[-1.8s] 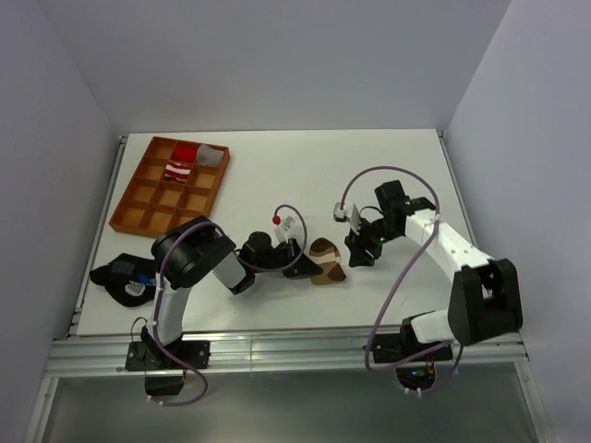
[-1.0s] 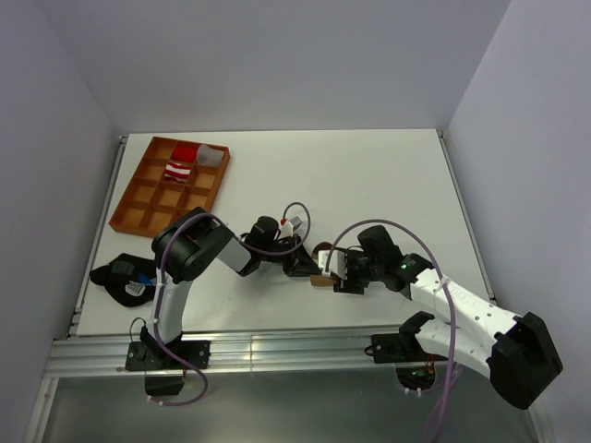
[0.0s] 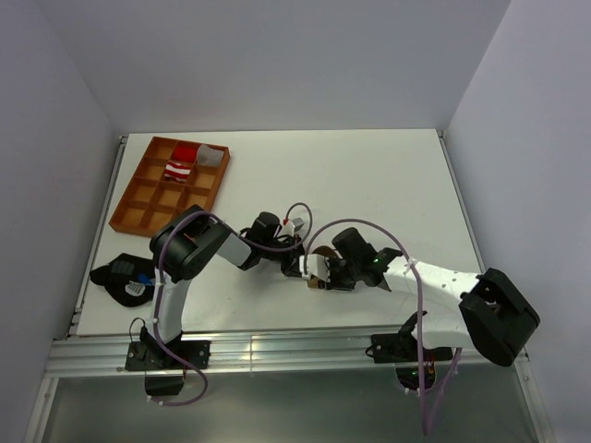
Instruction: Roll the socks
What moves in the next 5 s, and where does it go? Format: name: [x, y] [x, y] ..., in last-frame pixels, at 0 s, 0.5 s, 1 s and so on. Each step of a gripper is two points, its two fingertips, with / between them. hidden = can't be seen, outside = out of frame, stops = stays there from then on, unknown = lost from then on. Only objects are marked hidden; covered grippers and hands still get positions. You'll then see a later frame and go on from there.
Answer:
brown and beige socks: [322, 268] [317, 266] [320, 264] [324, 262] [328, 263] [332, 264] [336, 265] stops
robot's left gripper: [318, 277]/[318, 277] [308, 267]/[313, 265] [284, 261]/[290, 260] [307, 245]/[316, 250] [319, 260]/[326, 265] [326, 264]/[326, 264] [332, 262]/[332, 262] stops
robot's right gripper: [329, 285]/[328, 277] [324, 279]/[325, 273] [326, 274]/[327, 271] [333, 272]/[334, 271] [334, 273]/[336, 272] [338, 271]/[341, 269] [342, 254]/[350, 245] [354, 249]/[363, 239] [366, 268]/[372, 251] [356, 276]/[356, 254] [351, 279]/[349, 256]

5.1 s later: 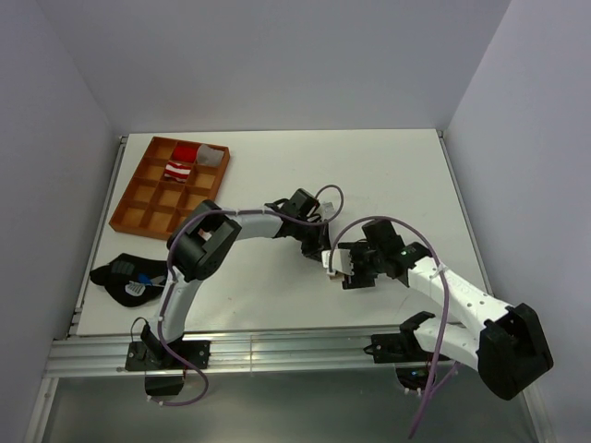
robot's left gripper: [334, 265]/[334, 265] [335, 266]/[335, 266] [331, 262]/[331, 262] [297, 254]/[303, 249] [304, 267]/[311, 256] [319, 269]/[323, 256] [325, 266]/[328, 253] [329, 265]/[333, 252] [334, 265]/[337, 253] stops
robot's right gripper: [350, 279]/[348, 256] [348, 278]/[344, 259] [343, 271]/[342, 260] [334, 268]/[336, 259] [330, 266]/[334, 258] [330, 266]/[334, 258] [330, 266]/[334, 258] [334, 267]/[337, 259] [339, 267]/[341, 259] stops

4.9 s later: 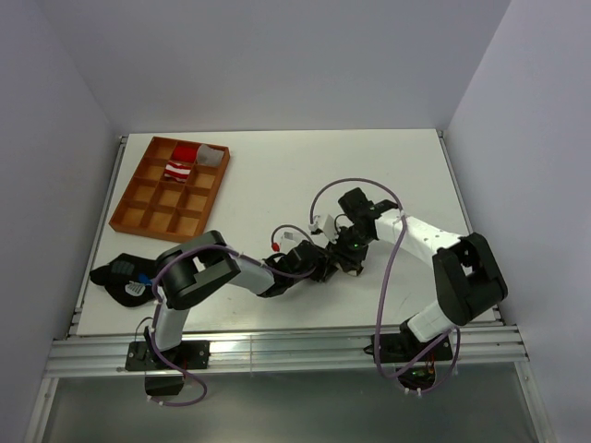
brown and beige socks: [343, 263] [344, 262] [336, 257] [317, 245] [296, 227] [261, 199] [222, 160] [210, 162] [206, 165] stops
robot's left gripper: [338, 264]/[341, 255] [336, 262]/[340, 255] [329, 255]/[334, 249] [304, 238]/[310, 233] [288, 221]/[295, 218] [253, 194]/[259, 191] [214, 156]/[219, 152] [200, 165]/[203, 160] [198, 169]/[202, 163] stops
robot's right gripper: [343, 270]/[346, 260] [344, 265]/[350, 252] [362, 252]/[371, 240] [372, 244]/[383, 233] [374, 242]/[385, 232] [375, 240]/[386, 230] [378, 238]/[390, 229] [379, 243]/[389, 234] stops

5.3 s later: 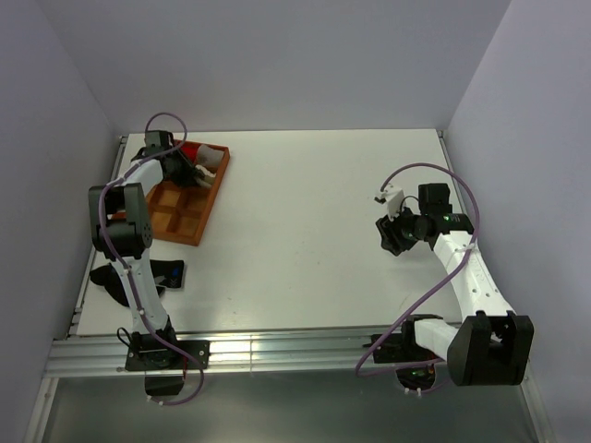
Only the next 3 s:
robot's left gripper: [198, 182]/[203, 178] [199, 183]/[203, 180] [199, 182]/[204, 179] [199, 182]/[203, 178] [195, 185]/[204, 177] [194, 180]/[205, 171] [191, 164]/[203, 155]

